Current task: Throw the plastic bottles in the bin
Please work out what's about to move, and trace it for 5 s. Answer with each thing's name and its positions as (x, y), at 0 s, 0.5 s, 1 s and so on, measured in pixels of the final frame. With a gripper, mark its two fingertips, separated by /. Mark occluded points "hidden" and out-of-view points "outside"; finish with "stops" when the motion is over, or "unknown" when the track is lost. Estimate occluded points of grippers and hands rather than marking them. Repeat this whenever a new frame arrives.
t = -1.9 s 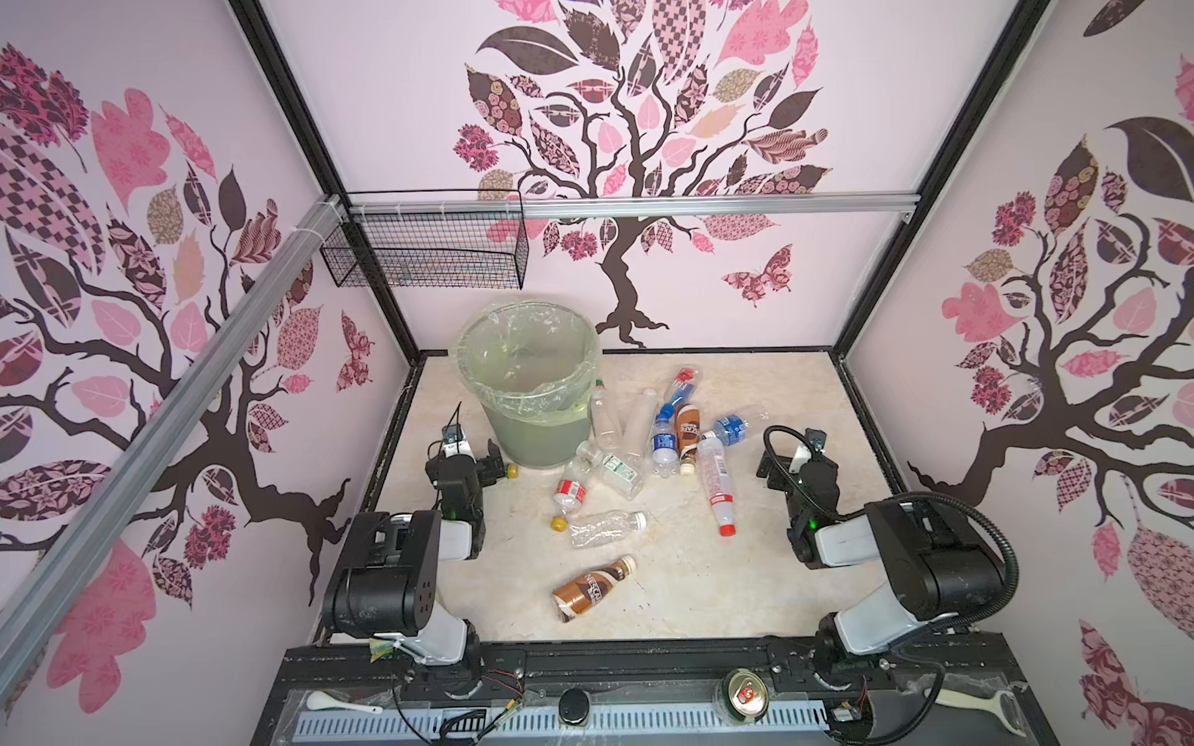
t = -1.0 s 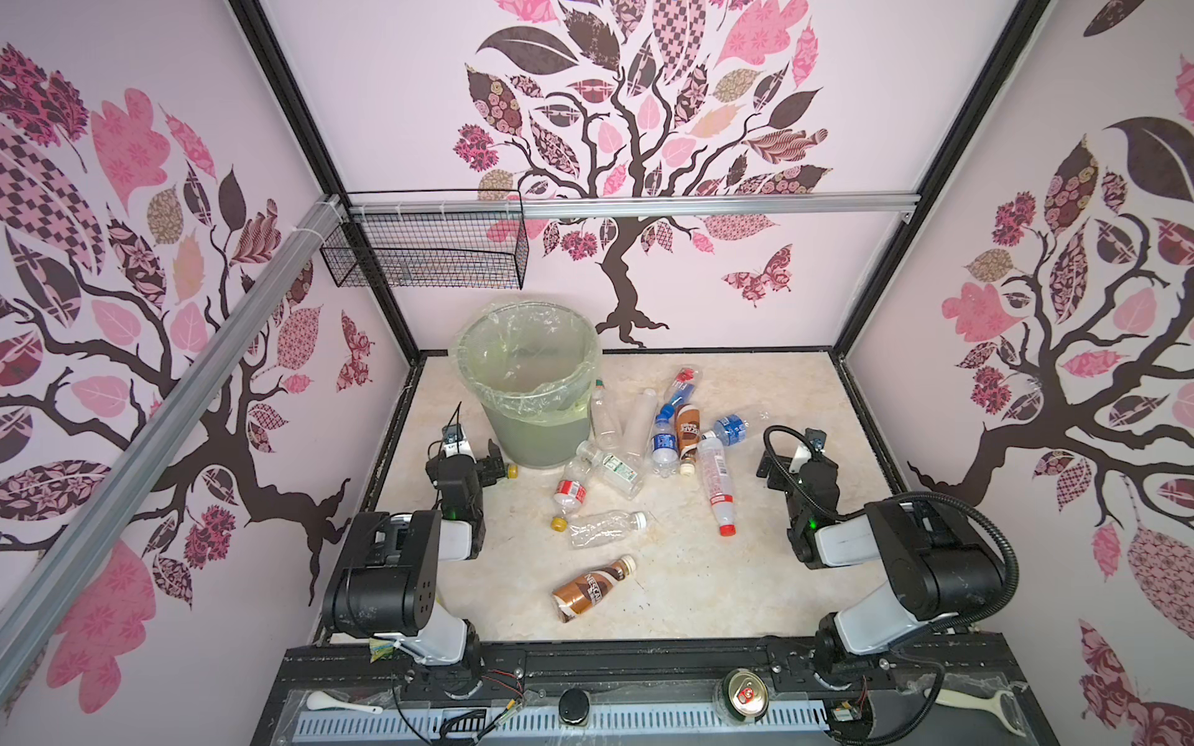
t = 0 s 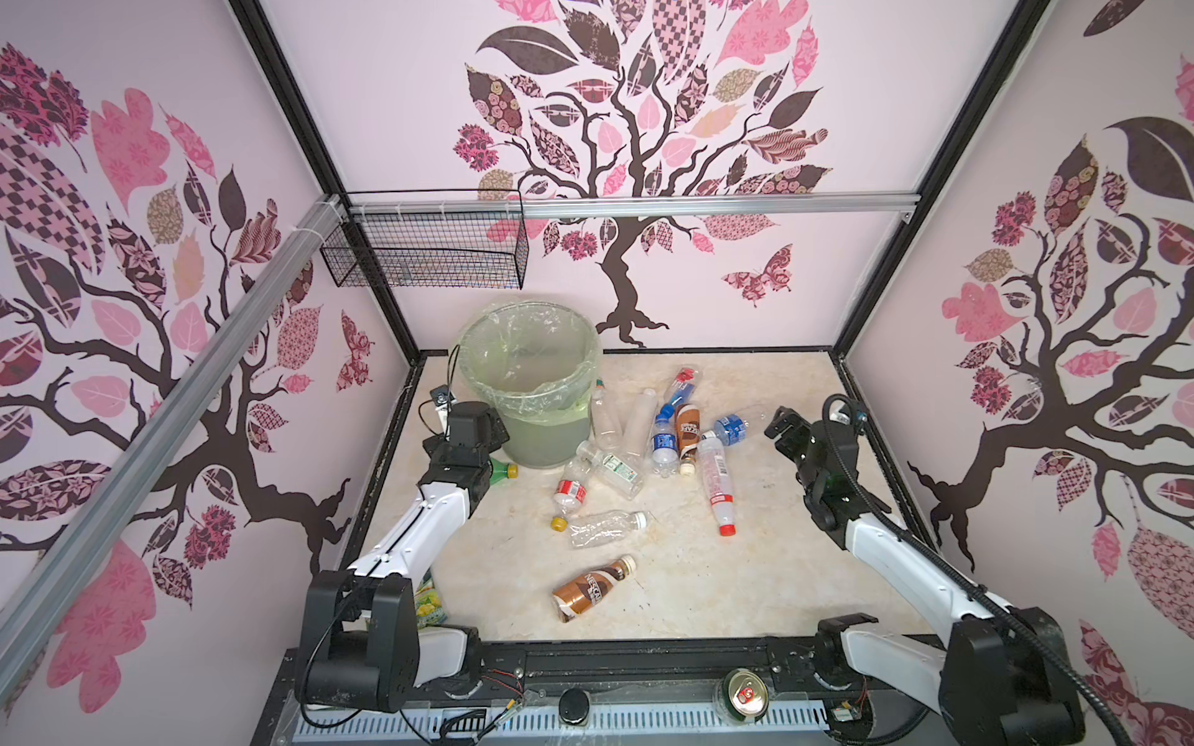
green bottle with yellow cap: (480, 472) (480, 472) (480, 472) (480, 472) (480, 472) (479, 475) (478, 479) (480, 463) (485, 416) (490, 369) (543, 334)
green and yellow snack packet: (412, 597) (412, 597) (408, 603) (402, 613) (395, 623) (392, 624) (388, 624) (390, 619) (399, 605) (409, 590) (410, 587)
robot's left gripper: (444, 436)/(488, 415) (441, 489)/(481, 454) (447, 518)/(472, 472) (456, 507)/(471, 461) (461, 496)/(471, 451) (457, 505)/(467, 462) (463, 498)/(472, 468) (452, 487)/(462, 463) (445, 483)/(454, 457) (453, 372)/(463, 346) (524, 323)/(538, 301)
robot's right gripper: (778, 408)/(814, 435) (707, 398)/(747, 412) (665, 413)/(709, 409) (647, 436)/(689, 420) (653, 449)/(693, 430) (649, 451)/(689, 433) (647, 452)/(687, 435) (646, 443)/(687, 434) (631, 402)/(673, 395) (584, 334)/(622, 332) (560, 344)/(595, 338)

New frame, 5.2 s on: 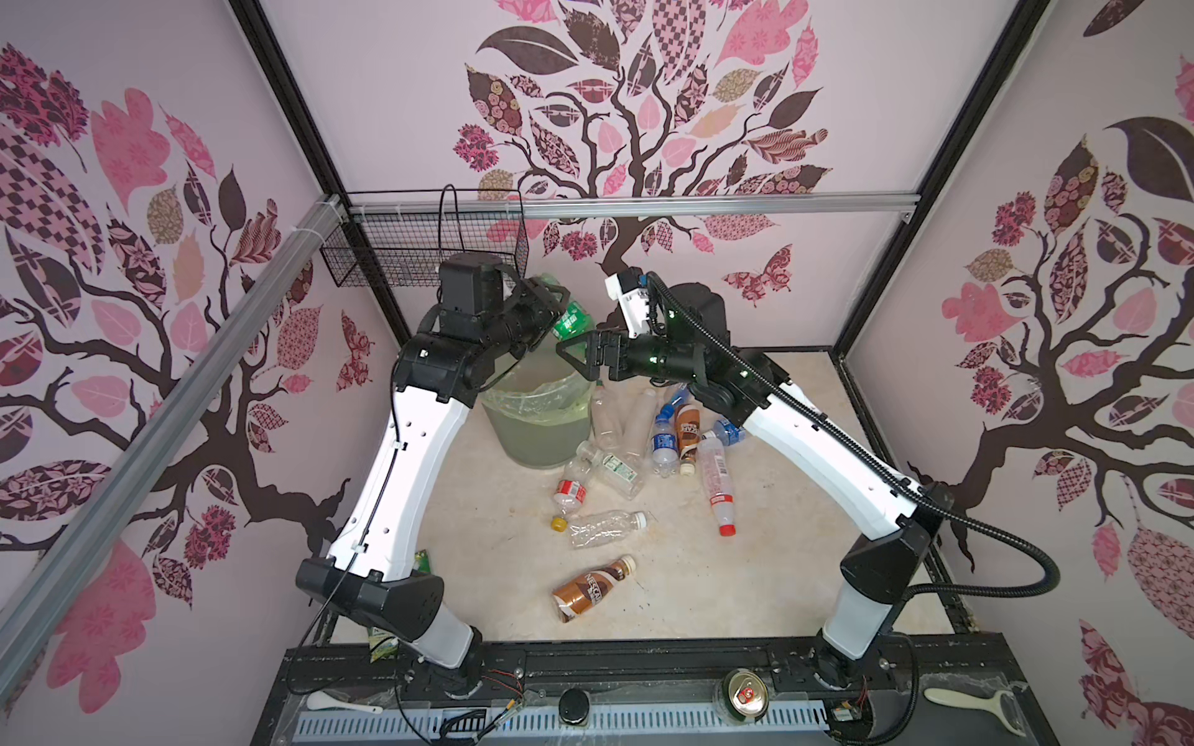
green bottle with yellow cap: (569, 321) (571, 321) (567, 325) (577, 307) (647, 179) (543, 341) hidden hidden hidden hidden hidden
robot's left gripper: (548, 312)/(564, 292) (552, 315)/(568, 295) (550, 322)/(565, 302) (513, 323)/(538, 278) (477, 312)/(497, 263) (463, 345)/(481, 295) (463, 360)/(483, 310) (522, 394)/(564, 361) (531, 487)/(584, 472) (537, 556)/(590, 555) (535, 582)/(587, 585)
robot's right gripper: (557, 349)/(591, 343) (564, 342)/(593, 338) (561, 340)/(584, 338) (570, 335)/(593, 334) (636, 212)/(667, 213) (535, 330)/(579, 323) (558, 301)/(605, 295) (627, 328)/(676, 327) (662, 406)/(710, 402) (675, 429)/(722, 428) (681, 459)/(727, 461)

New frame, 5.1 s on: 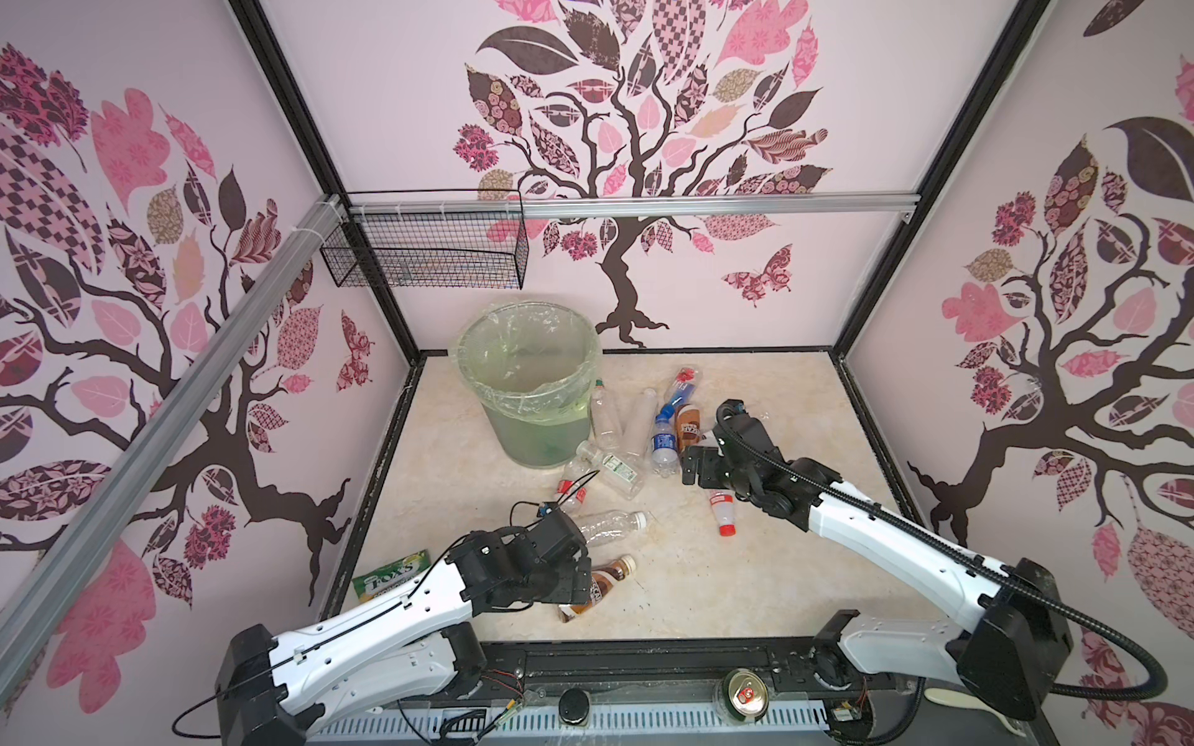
brown coffee bottle: (591, 589) (590, 586) (588, 580) hidden hidden (603, 526) (636, 491) (650, 486) (650, 438) (670, 340) (633, 287)
red-label bottle with yellow cap: (573, 487) (571, 487) (569, 485) (562, 482) (555, 481) stops
clear bottle with white cap: (604, 528) (604, 528) (602, 522) (599, 510) (598, 502) (597, 494) hidden hidden hidden (597, 494) (597, 494)
robot's left gripper: (539, 581)/(589, 584) (546, 583)/(596, 589) (550, 585)/(593, 594) (564, 579)/(598, 587) (575, 573)/(603, 581) (584, 556)/(611, 564) (620, 511)/(646, 520) (634, 504)/(660, 513) (615, 491)/(660, 503) (543, 428)/(598, 430) (479, 392)/(543, 387)
robot's right gripper: (680, 458)/(726, 460) (675, 450)/(721, 450) (669, 457)/(713, 457) (669, 460)/(713, 460) (671, 468)/(714, 468) (679, 469)/(721, 472) (657, 434)/(688, 443) (654, 435)/(675, 443) (655, 428)/(667, 433) (678, 296)/(693, 300) (716, 174)/(731, 184)

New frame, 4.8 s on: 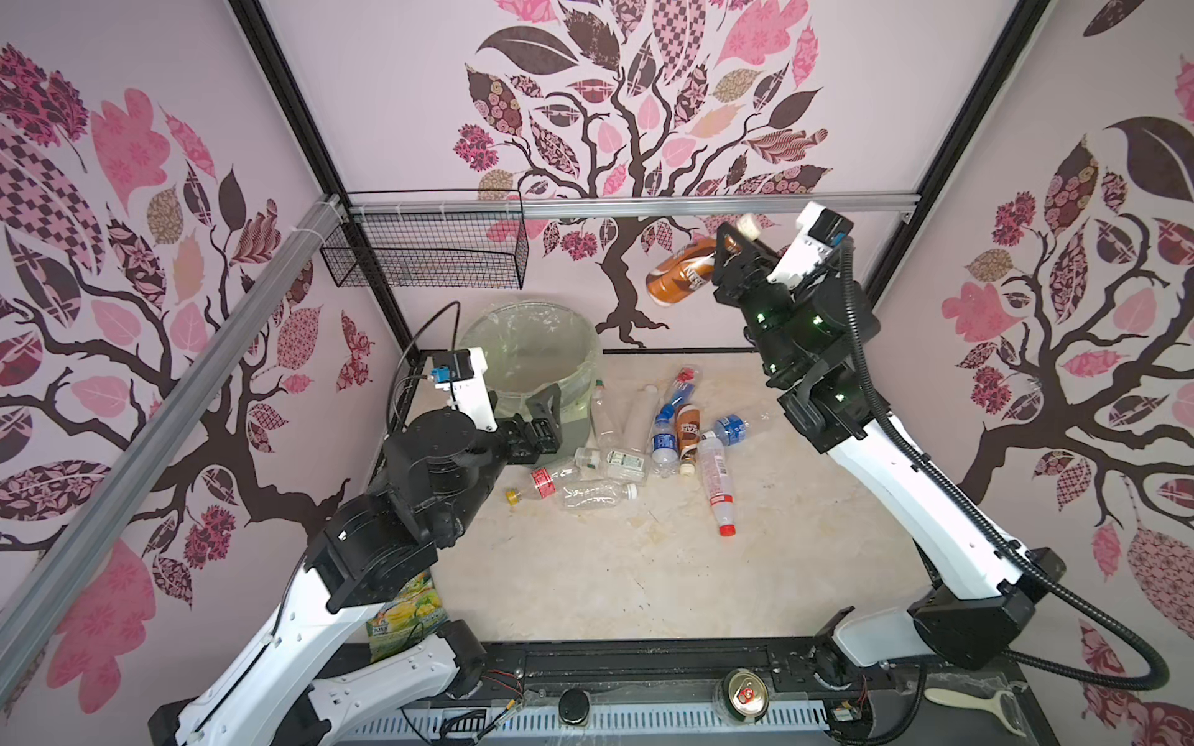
brown coffee bottle: (694, 265) (563, 311) hidden hidden hidden hidden hidden hidden hidden hidden hidden
robot's left gripper: (499, 393)/(560, 389) (470, 404)/(533, 399) (480, 437)/(538, 425) (479, 468)/(533, 450) (480, 517)/(531, 503) (496, 519)/(537, 496) (510, 515)/(550, 494) (506, 513)/(543, 487) (508, 515)/(529, 483) (514, 509)/(525, 481) (516, 504)/(525, 479)
robot's right gripper: (722, 225)/(739, 232) (564, 256)/(600, 261) (574, 288)/(622, 287) (645, 312)/(691, 312) (630, 407)/(673, 401) (636, 427)/(677, 421) (647, 433)/(687, 427) (648, 444)/(689, 437) (649, 455)/(689, 447) stops

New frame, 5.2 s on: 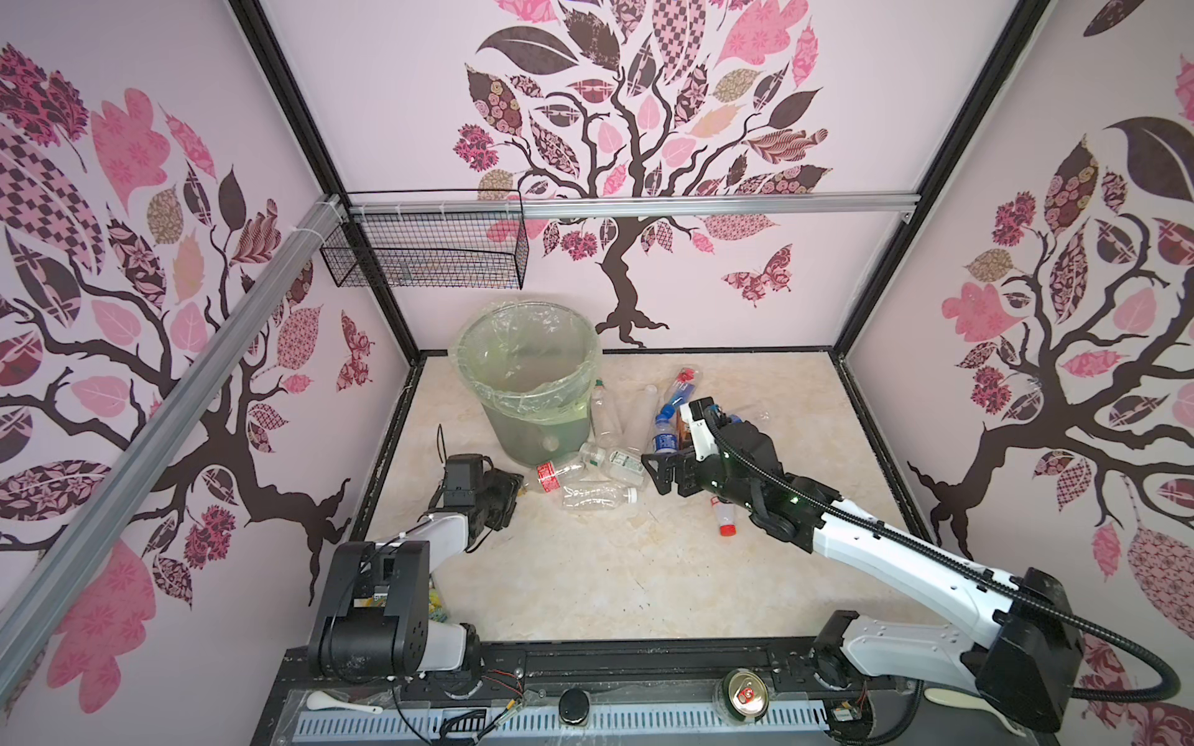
red-label bottle with yellow cap: (554, 474) (555, 474) (557, 474) (558, 475) (558, 476) (547, 480) (544, 482) (562, 473) (609, 453) (636, 442) (642, 439)
green and yellow snack packet: (410, 595) (409, 598) (407, 602) (407, 602) (398, 619) (406, 608) (401, 599) stops
robot's left gripper: (515, 501)/(523, 477) (519, 500)/(527, 477) (521, 497)/(528, 473) (524, 495)/(527, 469) (527, 490)/(530, 471) (518, 490)/(520, 477) (508, 498)/(509, 484) (524, 482)/(526, 469) (574, 449)/(577, 437) (599, 440)/(603, 427) (598, 433)/(603, 421)
robot's right gripper: (643, 458)/(682, 445) (630, 471)/(667, 454) (624, 482)/(661, 462) (625, 483)/(662, 463) (631, 483)/(669, 463) (632, 487)/(669, 467) (633, 490)/(669, 475) (634, 474)/(668, 467) (644, 457)/(674, 458) (654, 443)/(681, 446) (657, 448)/(684, 452)

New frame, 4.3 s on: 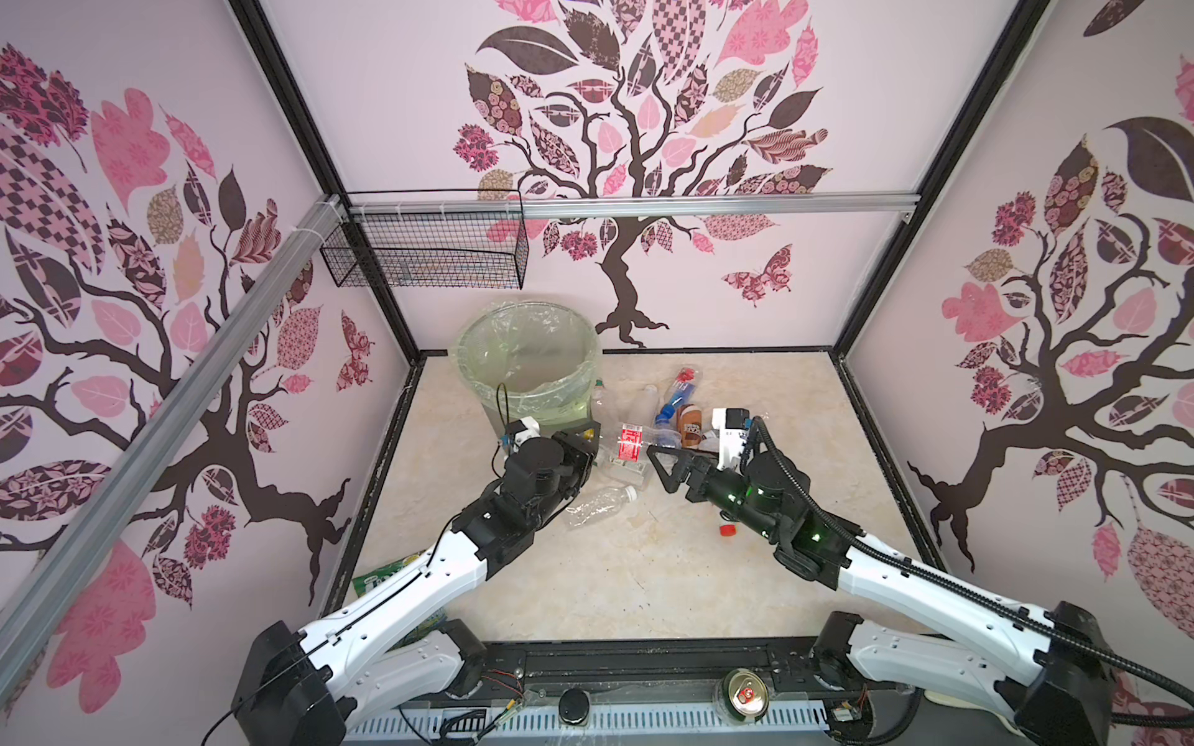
red-label bottle with yellow cap: (634, 444) (640, 440) (645, 436) (645, 432) (644, 419) (645, 394) (684, 307) (625, 289) hidden hidden hidden
robot's left gripper: (596, 440)/(600, 427) (598, 436)/(603, 424) (601, 431)/(606, 419) (605, 427)/(608, 414) (604, 422)/(607, 409) (585, 417)/(601, 378) (538, 373)/(567, 340) (501, 371)/(526, 335) (502, 390)/(530, 356) (534, 409)/(572, 389) (551, 465)/(598, 459)
robot's right gripper: (649, 449)/(677, 451) (655, 442)/(682, 445) (658, 438)/(679, 445) (659, 420)/(670, 431) (658, 414)/(666, 422) (654, 387)/(672, 392) (690, 299)/(717, 301) (574, 304)/(611, 303) (541, 314)/(591, 303) (635, 343)/(684, 335) (665, 428)/(711, 415)

